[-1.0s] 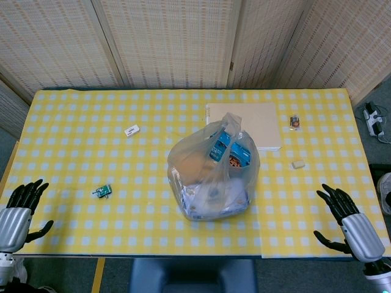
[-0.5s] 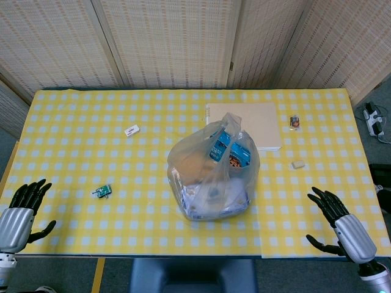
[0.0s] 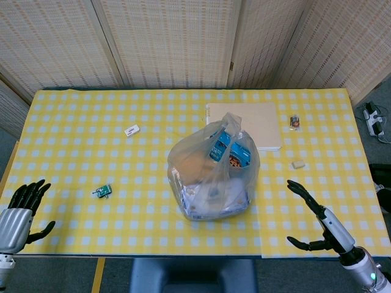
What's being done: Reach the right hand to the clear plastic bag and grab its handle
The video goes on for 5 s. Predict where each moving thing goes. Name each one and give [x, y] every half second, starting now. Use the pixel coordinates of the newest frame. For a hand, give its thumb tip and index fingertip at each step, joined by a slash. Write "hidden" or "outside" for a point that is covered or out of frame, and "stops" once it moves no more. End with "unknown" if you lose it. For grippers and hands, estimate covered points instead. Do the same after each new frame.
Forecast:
left robot hand: [54, 222]/[51, 184] [48, 221]/[43, 183] [44, 221]/[36, 182] [41, 221]/[32, 182] [39, 221]/[30, 182] [39, 221]/[28, 182] [37, 222]/[26, 183] [35, 222]/[24, 183] [35, 222]/[24, 183] [32, 221]/[21, 182] [32, 221]/[20, 183]
right robot hand: [287, 237]/[287, 186] [270, 217]/[261, 160] [257, 199]/[248, 148] [250, 190]/[243, 141] [246, 189]/[238, 142] [237, 183]/[234, 139] [229, 178]/[226, 134] [219, 173]/[213, 130] [204, 164]/[202, 120] [189, 150]/[187, 107] [189, 134]/[180, 126]

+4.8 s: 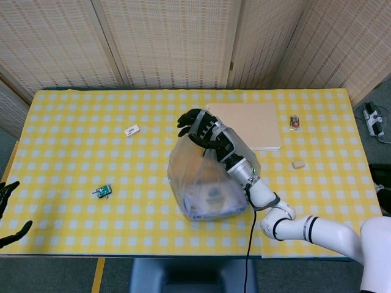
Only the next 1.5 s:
clear plastic bag of groceries: [213, 170] [212, 172] [199, 159] [185, 148]
right robot hand: [189, 135]/[178, 121] [189, 132]/[184, 134] [183, 114]/[178, 119] [168, 98]/[161, 101]

